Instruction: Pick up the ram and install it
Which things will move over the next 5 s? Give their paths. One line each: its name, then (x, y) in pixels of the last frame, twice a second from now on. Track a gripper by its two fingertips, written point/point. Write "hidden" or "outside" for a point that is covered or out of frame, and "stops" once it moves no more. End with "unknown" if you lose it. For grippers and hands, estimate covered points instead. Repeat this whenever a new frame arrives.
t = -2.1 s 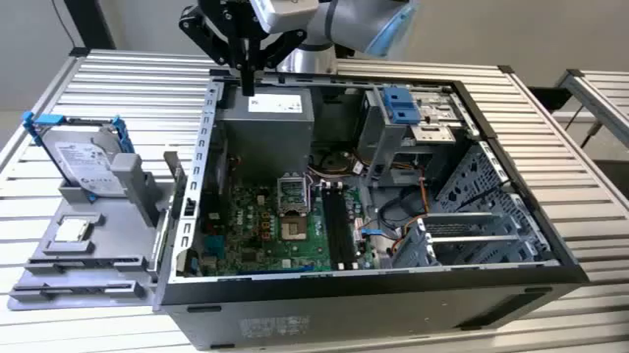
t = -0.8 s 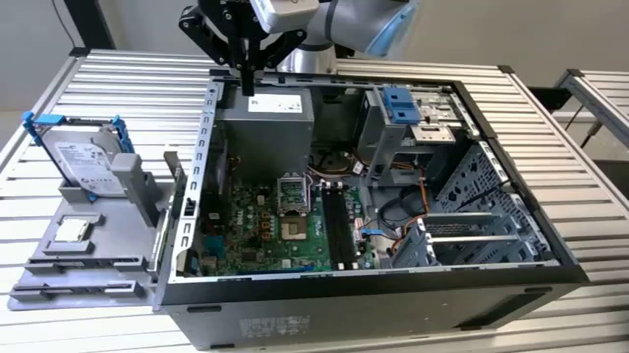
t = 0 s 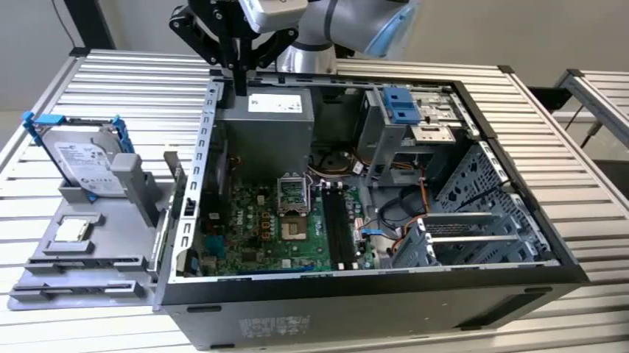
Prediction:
black two-finger gripper: (238, 95)/(245, 95) (238, 95)/(245, 95) (237, 95)/(244, 95) (233, 95)/(240, 95) (226, 95)/(233, 95) (217, 95)/(224, 95) (208, 94)/(215, 94) (200, 94)/(207, 94) (193, 94)/(201, 94) (186, 94)/(194, 94) (180, 94)/(187, 94)

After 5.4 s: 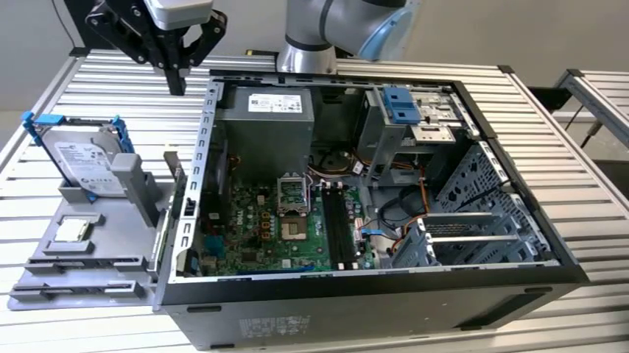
black two-finger gripper: (174, 94)/(182, 94) (163, 94)/(170, 94) (151, 94)/(159, 94) (138, 94)/(146, 94) (125, 94)/(133, 94) (114, 94)/(121, 94) (101, 94)/(109, 94) (87, 94)/(95, 94) (72, 93)/(80, 93) (57, 93)/(65, 93) (46, 93)/(54, 93)

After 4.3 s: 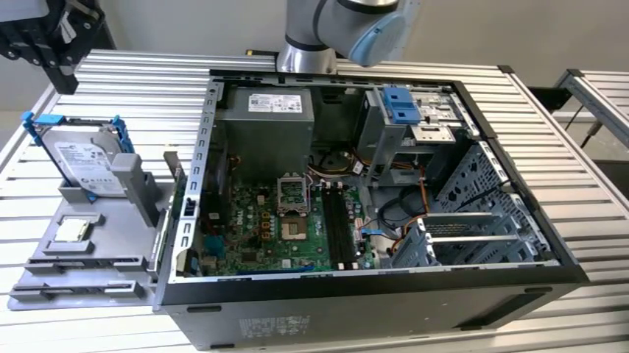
black two-finger gripper: (62, 93)/(70, 93) (51, 93)/(59, 93) (41, 93)/(49, 93) (38, 93)/(46, 93) (42, 93)/(50, 93) (42, 93)/(50, 93) (42, 94)/(50, 94) (40, 96)/(48, 96) (36, 103)/(44, 103) (30, 112)/(38, 112) (24, 123)/(32, 123)

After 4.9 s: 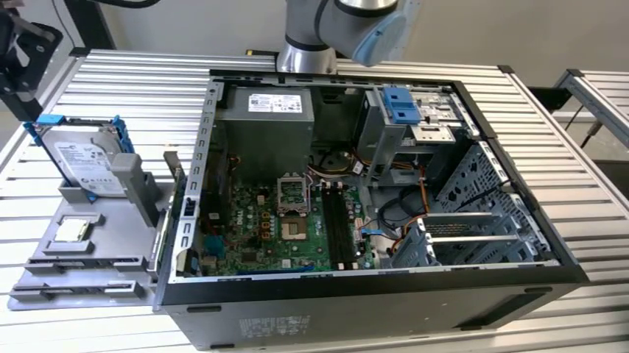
black two-finger gripper: (26, 121)/(33, 121) (18, 132)/(26, 132) (10, 143)/(18, 143) (4, 154)/(11, 154) (0, 165)/(5, 165) (0, 176)/(0, 176) stops

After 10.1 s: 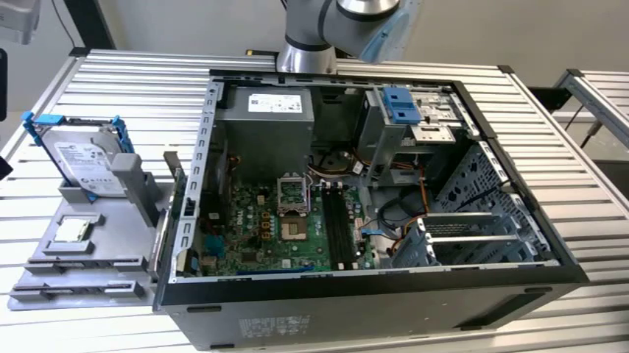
black two-finger gripper: (1, 176)/(6, 172) (1, 178)/(4, 172) (0, 180)/(3, 173) (0, 181)/(1, 174) (0, 184)/(1, 174) (0, 188)/(3, 171) (0, 191)/(5, 169) (0, 193)/(8, 165) (0, 194)/(11, 161) (0, 199)/(13, 165) (0, 205)/(16, 171)

